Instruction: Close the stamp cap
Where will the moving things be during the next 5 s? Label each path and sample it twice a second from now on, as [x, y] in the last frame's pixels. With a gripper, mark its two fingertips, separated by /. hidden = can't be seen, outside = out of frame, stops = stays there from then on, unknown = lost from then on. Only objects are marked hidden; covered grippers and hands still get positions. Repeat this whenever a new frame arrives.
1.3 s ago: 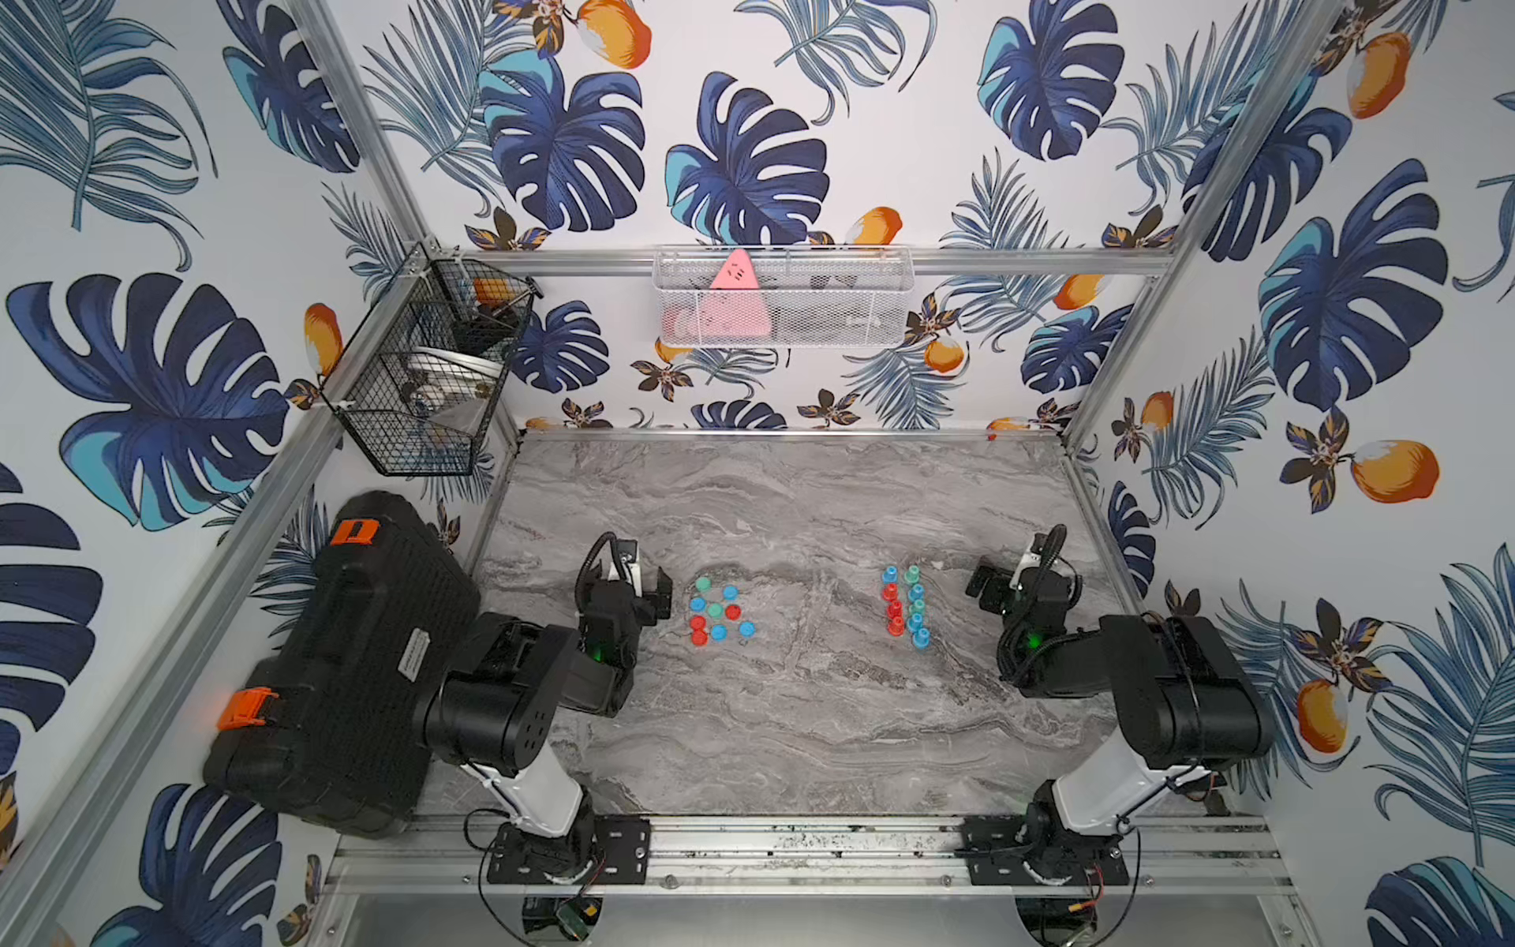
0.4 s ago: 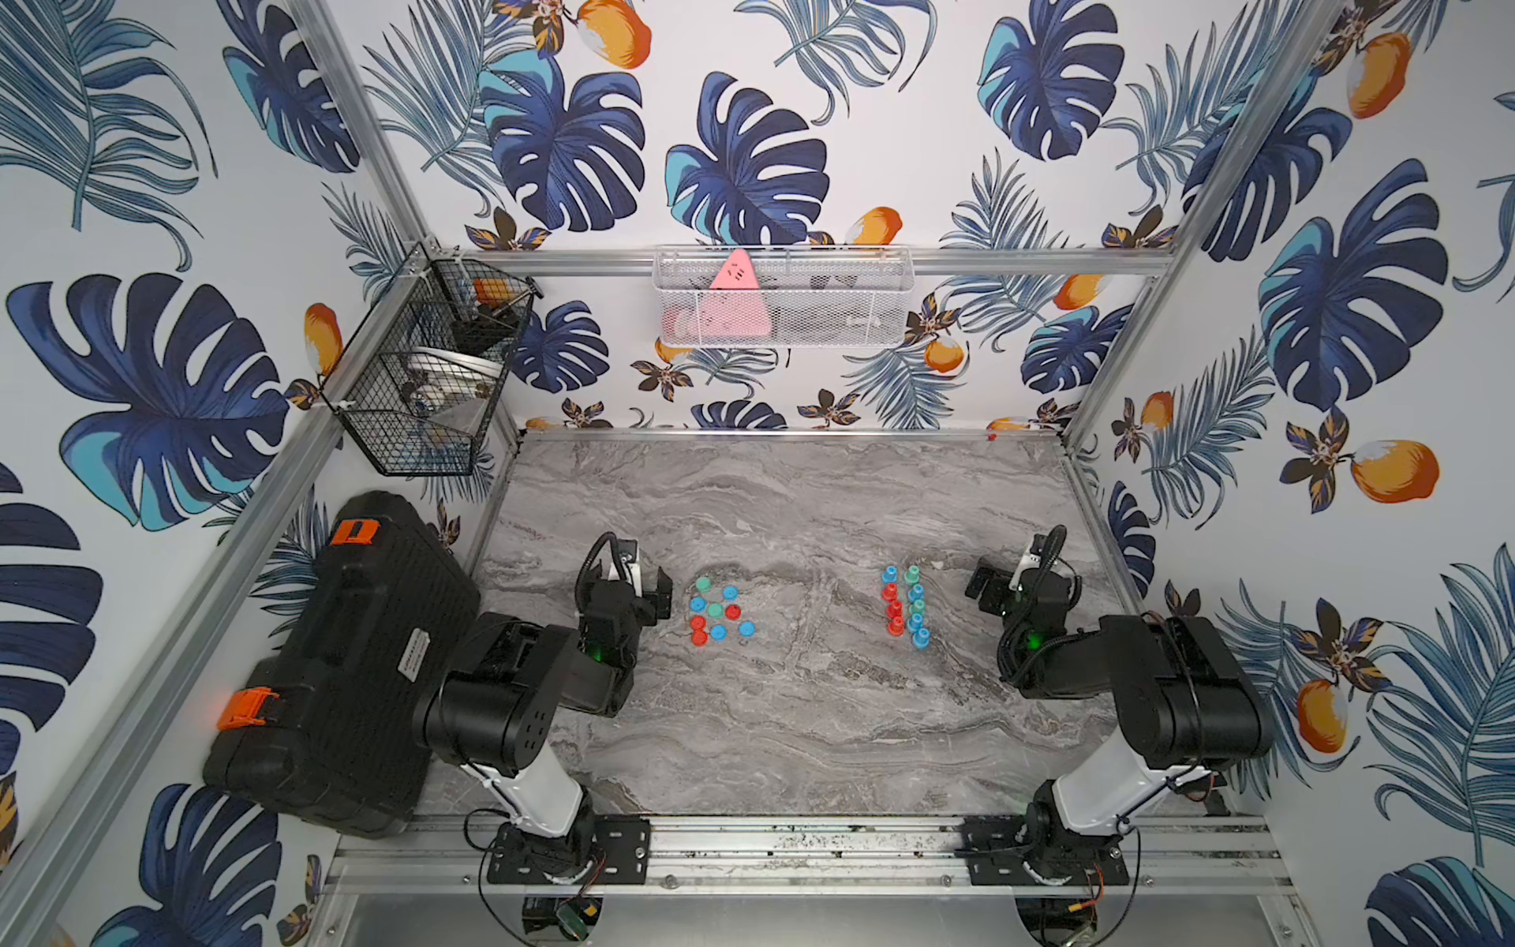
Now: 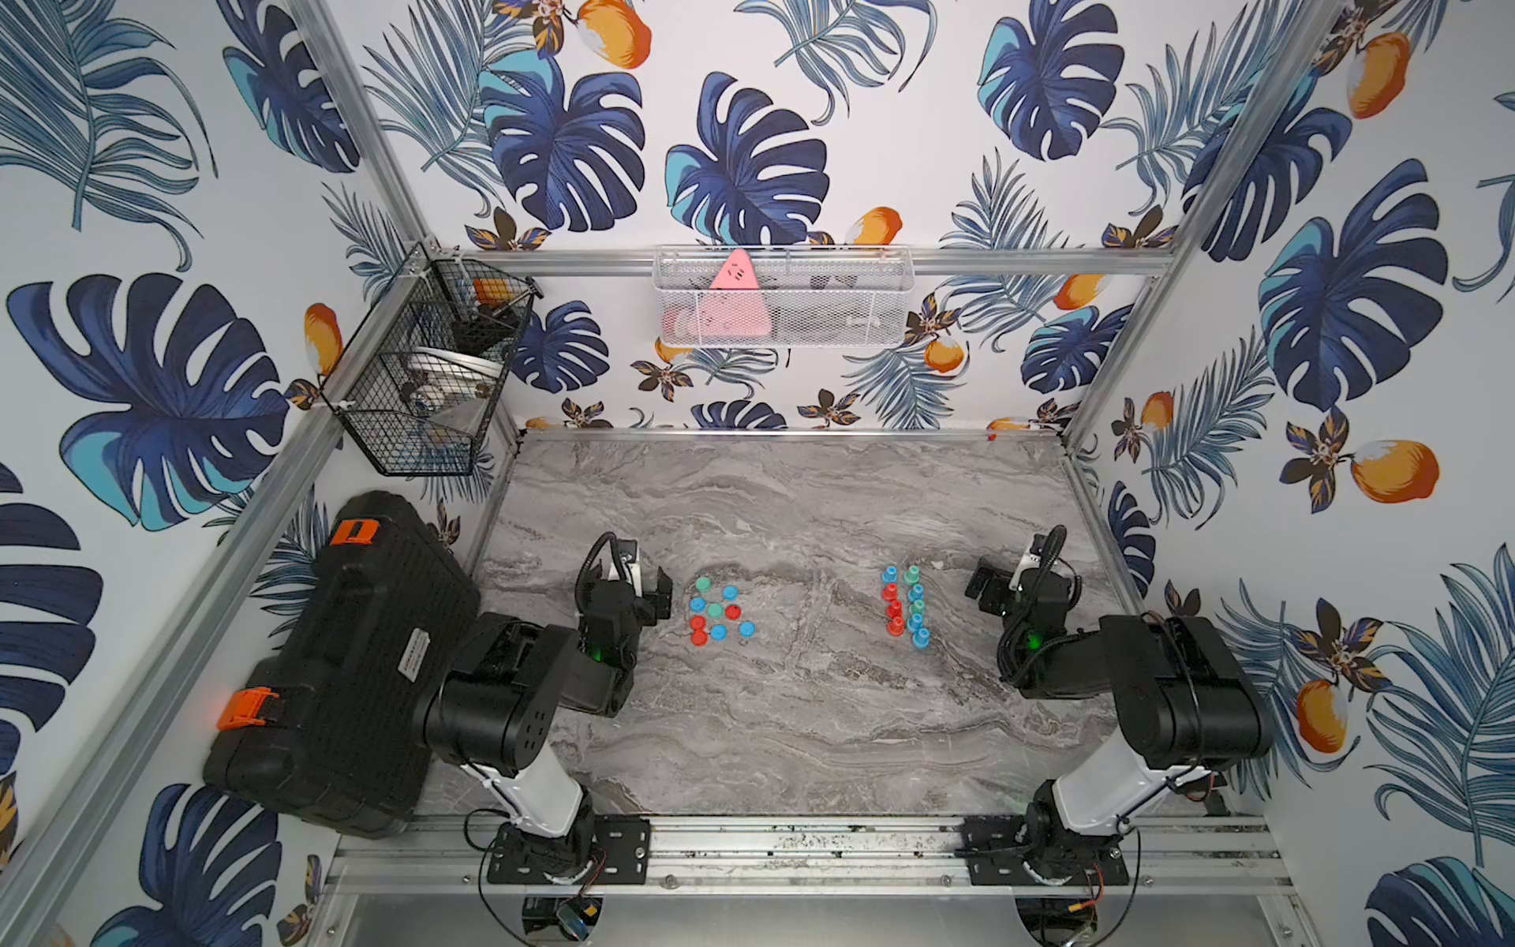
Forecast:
robot's left gripper: [601, 566]/[658, 569] [601, 566]/[658, 569] [601, 566]/[658, 569] [601, 566]/[658, 569] [602, 566]/[659, 569] [594, 569]/[652, 568] [597, 564]/[655, 564] [610, 488]/[684, 492] [601, 556]/[674, 568] [646, 594]/[710, 601] [699, 579]/[759, 587]
robot's right gripper: [984, 561]/[1039, 578] [984, 561]/[1039, 578] [984, 561]/[1039, 578] [984, 561]/[1039, 578] [984, 561]/[1039, 578] [984, 561]/[1039, 578] [981, 551]/[1038, 565] [917, 489]/[984, 490] [905, 529]/[959, 540] [888, 572]/[942, 574] [888, 593]/[945, 591]

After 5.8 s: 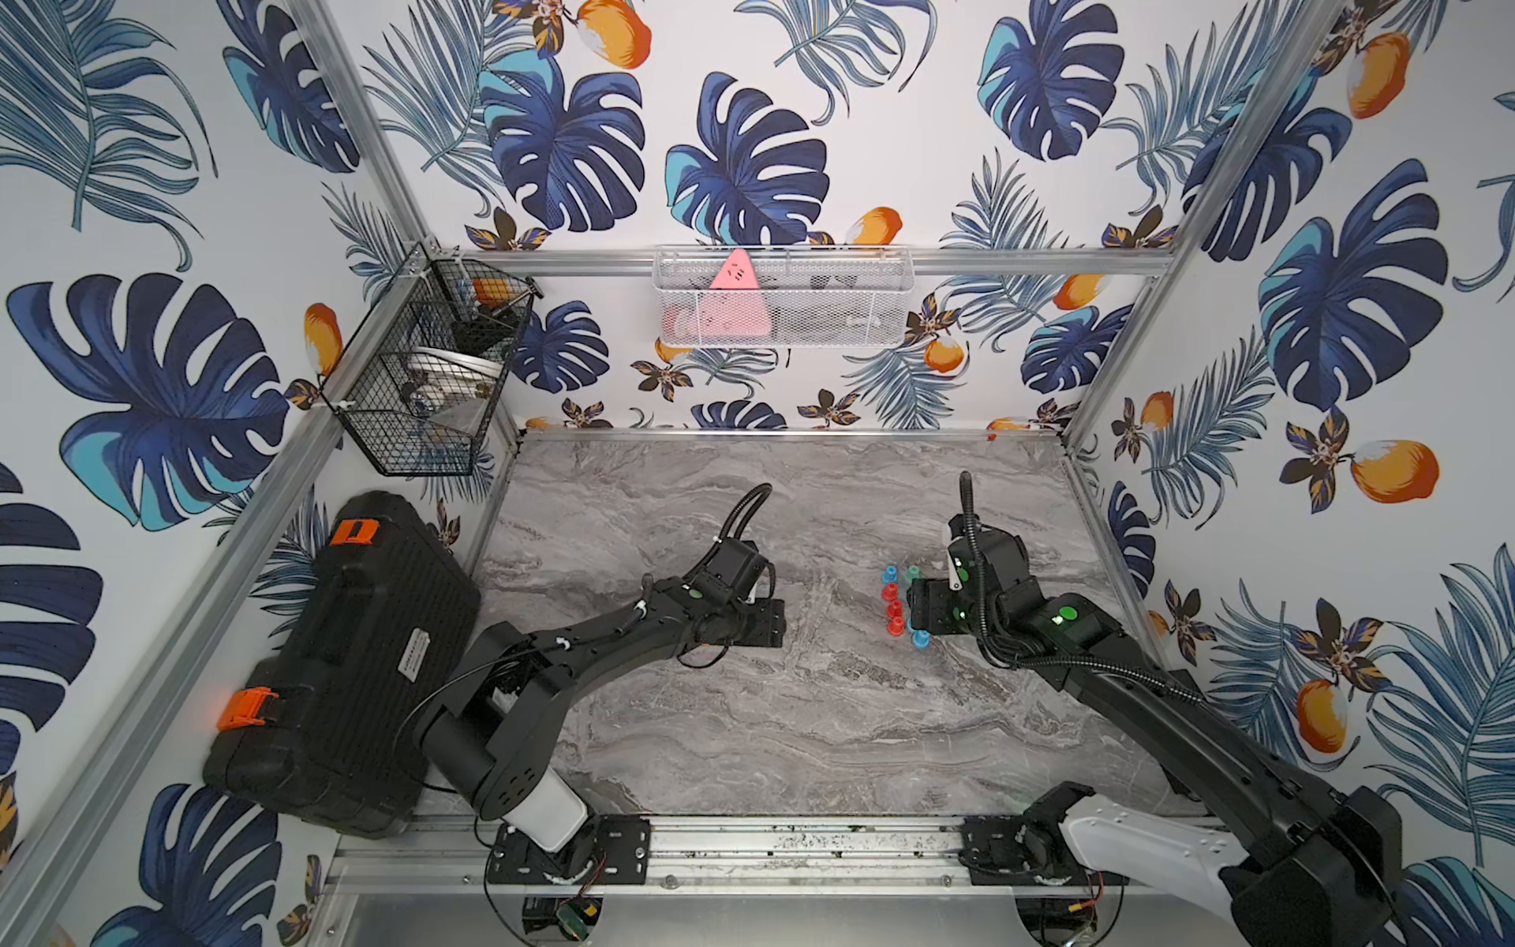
robot's left gripper: [745, 625]/[785, 627] [752, 624]/[789, 624] [752, 622]/[787, 622] [751, 628]/[784, 628] [785, 627]/[818, 630] [812, 625]/[844, 630] [818, 621]/[851, 626] [815, 618]/[851, 624] [796, 596]/[842, 610] [738, 615]/[784, 633] [713, 629]/[759, 646]

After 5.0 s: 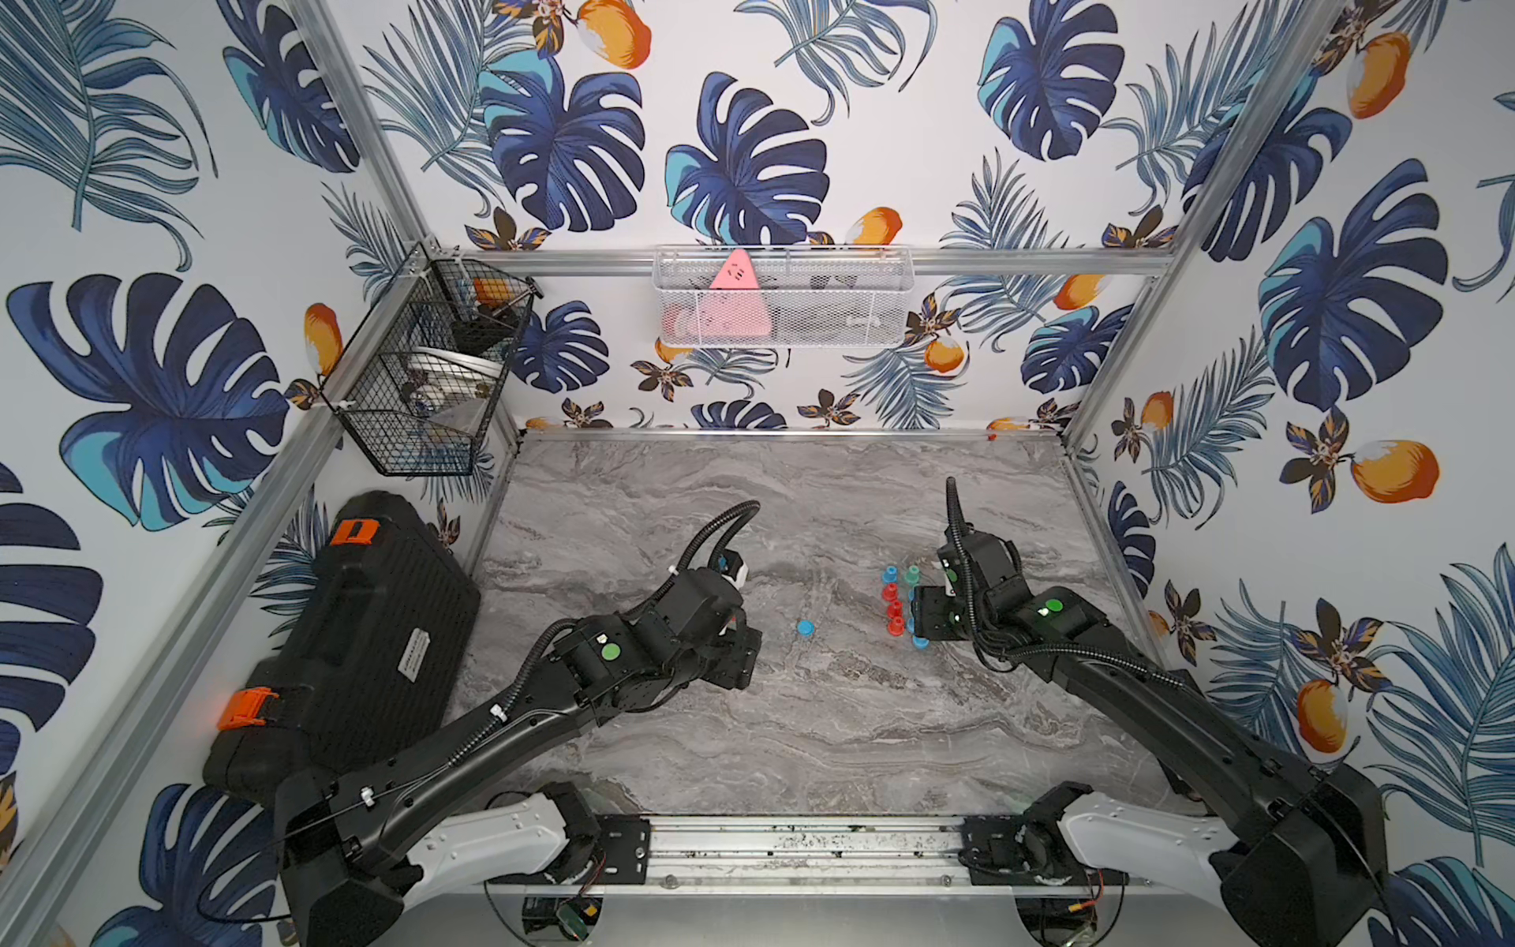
blue stamp: [921, 637] [921, 637] [921, 637] [921, 637] [921, 637] hidden hidden hidden hidden hidden [811, 623]
robot's left gripper: [713, 629]/[759, 646] [704, 635]/[749, 655] [693, 641]/[738, 664] stops
robot's right gripper: [913, 607]/[956, 607] [910, 618]/[948, 616] [921, 625]/[948, 626] [915, 632]/[941, 633] [914, 633]/[936, 634] [915, 634]/[932, 634] [917, 636]/[927, 636] [907, 623]/[917, 623] [860, 607]/[870, 605] [821, 620]/[831, 617] [804, 620]/[813, 618]

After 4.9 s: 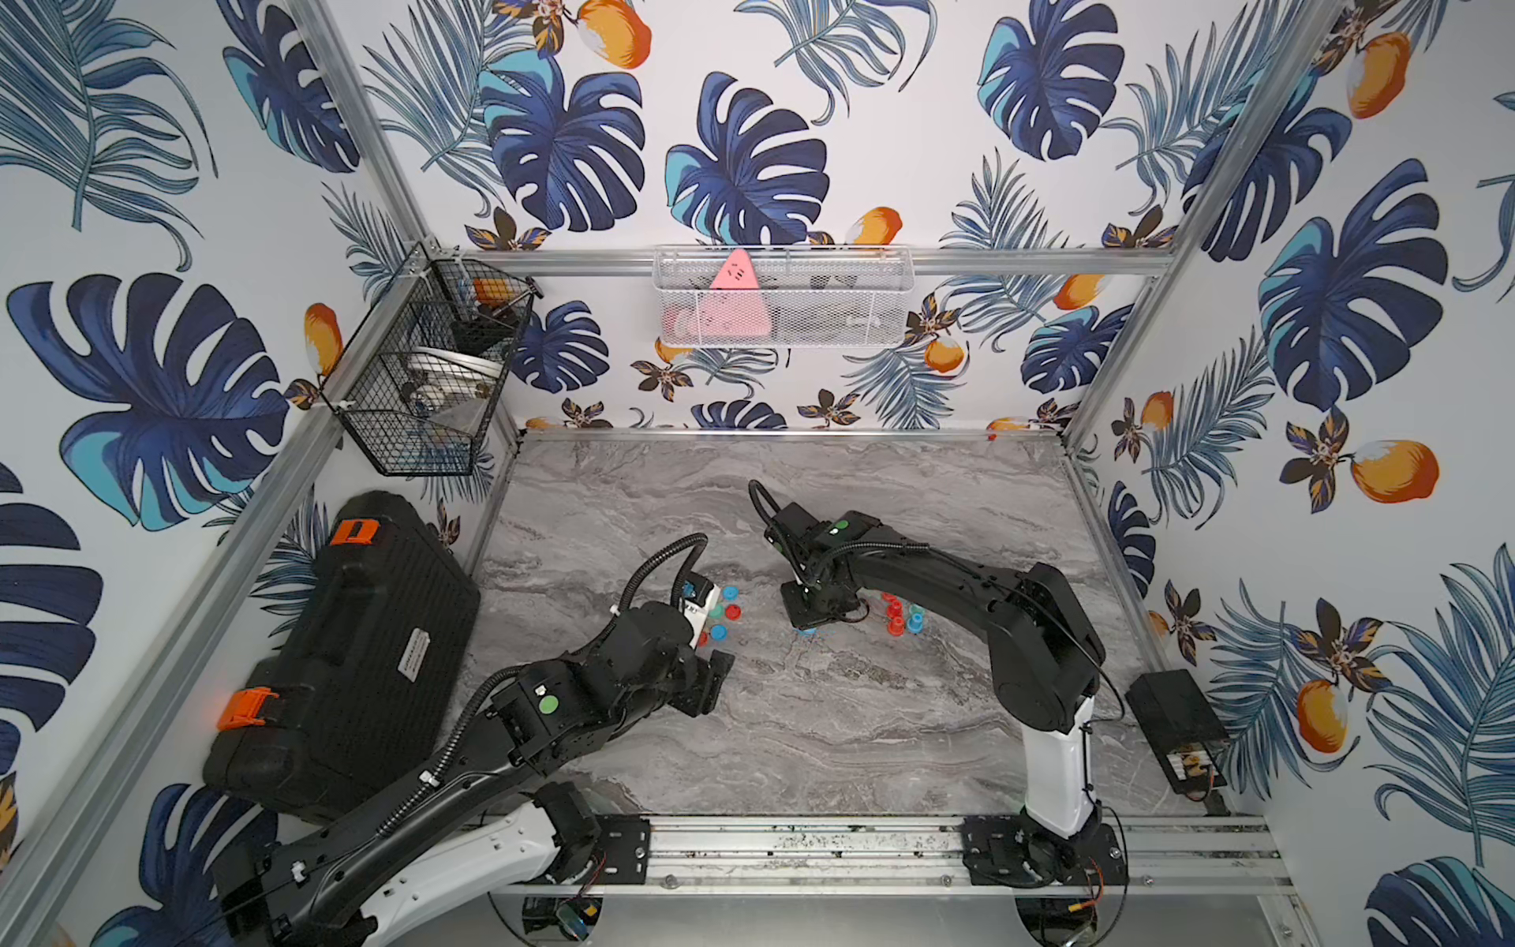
blue stamp cap: [805, 627] [805, 627] [805, 627] [805, 627] [805, 627] [805, 627] [805, 627] [805, 627] [808, 603] [812, 560] [812, 529]
blue stamp: [812, 623] [809, 623] [807, 623] [805, 619] [805, 619] [805, 621] [805, 623] [805, 623] [808, 598] [812, 555] [812, 524]
robot's right gripper: [805, 621]/[814, 618] [802, 623]/[811, 620] [802, 622]/[811, 619] [801, 620]/[811, 617] [801, 616]/[810, 614] [803, 619]/[812, 616] [803, 621]/[812, 618] [803, 626]/[812, 624] [806, 603]/[815, 601] [809, 551]/[818, 550] [808, 521]/[817, 521]

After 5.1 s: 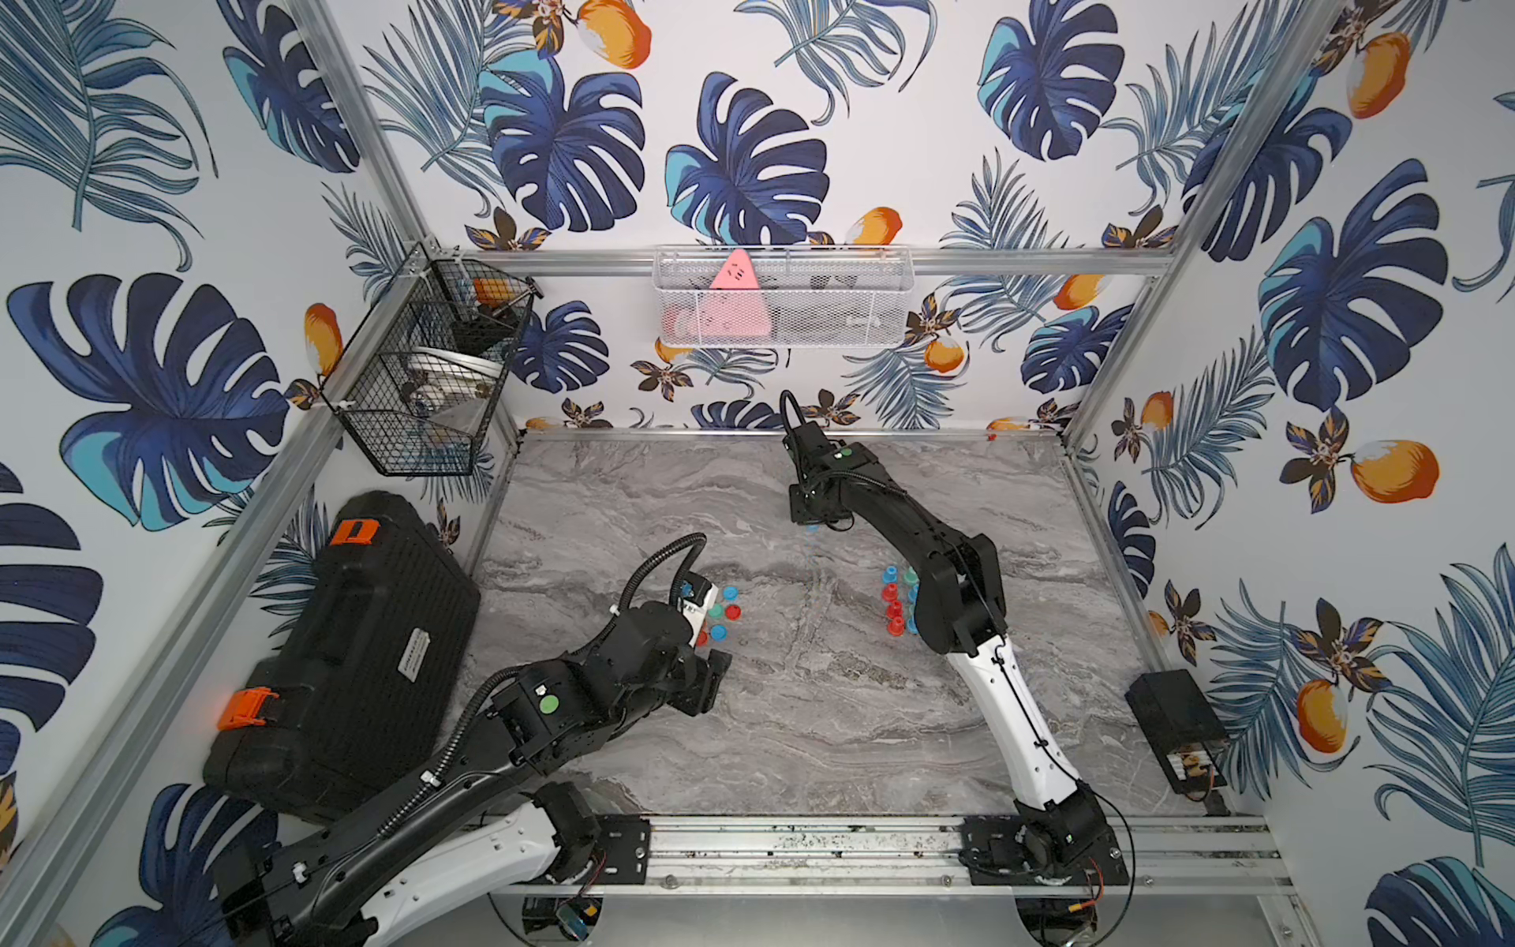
robot's left gripper: [690, 640]/[730, 660] [689, 639]/[729, 659] [688, 639]/[728, 657] [681, 634]/[722, 651] [678, 635]/[719, 652] [679, 638]/[721, 655] [687, 643]/[727, 658] [709, 644]/[748, 654] [723, 639]/[759, 645] [719, 632]/[752, 633] [717, 627]/[749, 627]
robot's right gripper: [808, 517]/[817, 517] [808, 508]/[816, 507] [806, 512]/[822, 512] [811, 516]/[833, 515] [875, 553]/[903, 553] [928, 630]/[959, 630] stops

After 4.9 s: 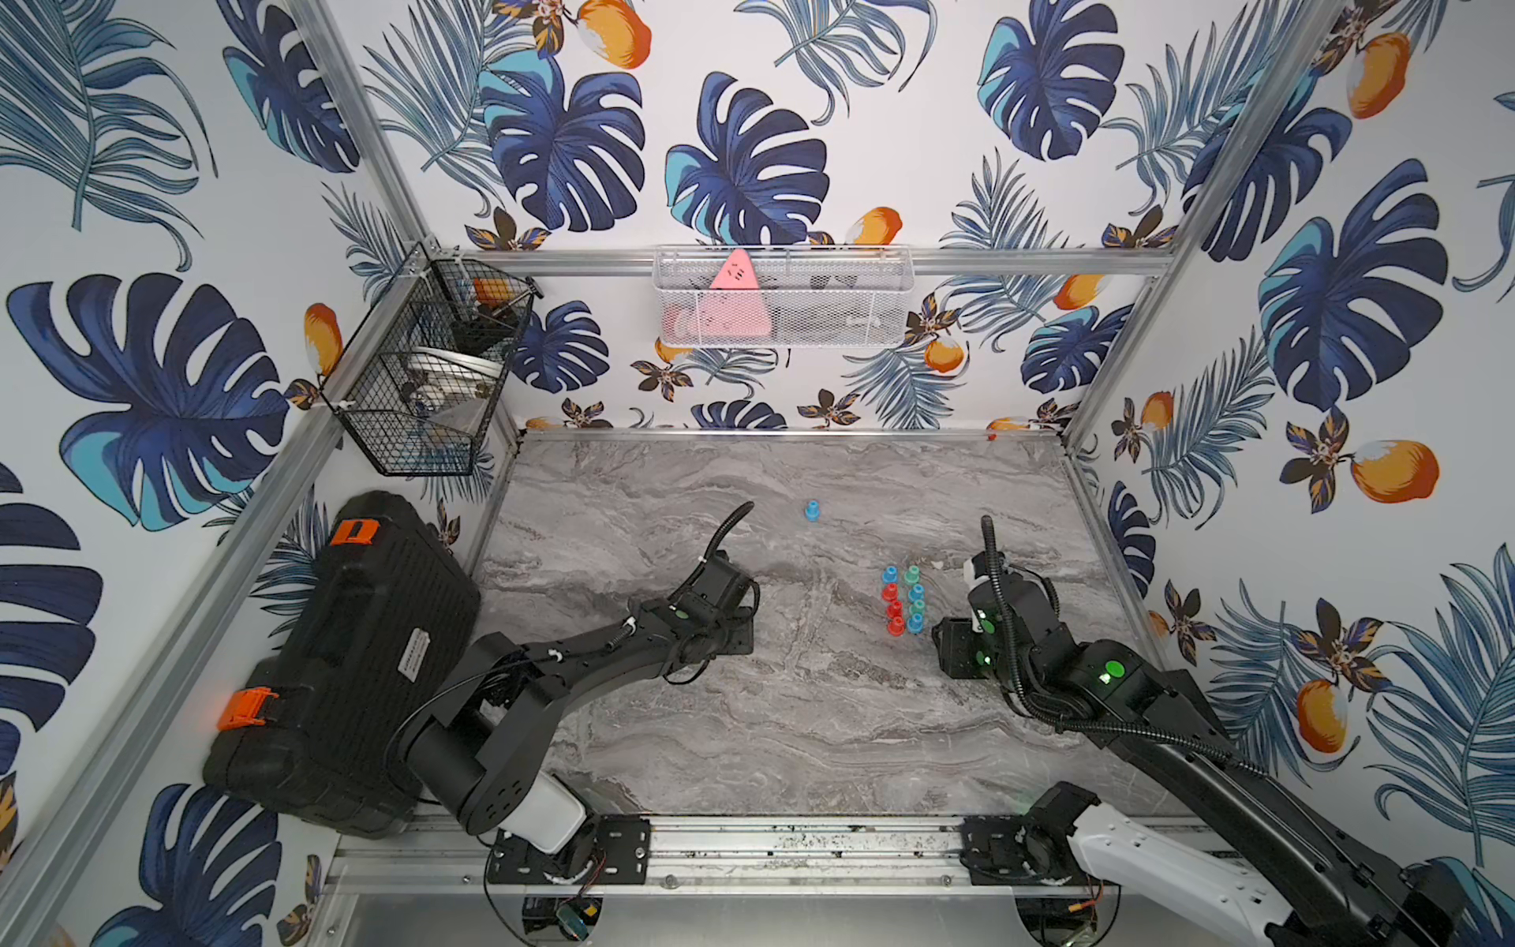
robot's left gripper: [716, 628]/[748, 628] [719, 629]/[751, 629] [722, 631]/[753, 630] [731, 638]/[762, 639] [759, 652]/[791, 656] [791, 655]/[823, 661] [811, 650]/[842, 656] [819, 645]/[850, 653] [819, 643]/[853, 652] [811, 619]/[848, 629] [728, 610]/[770, 626]

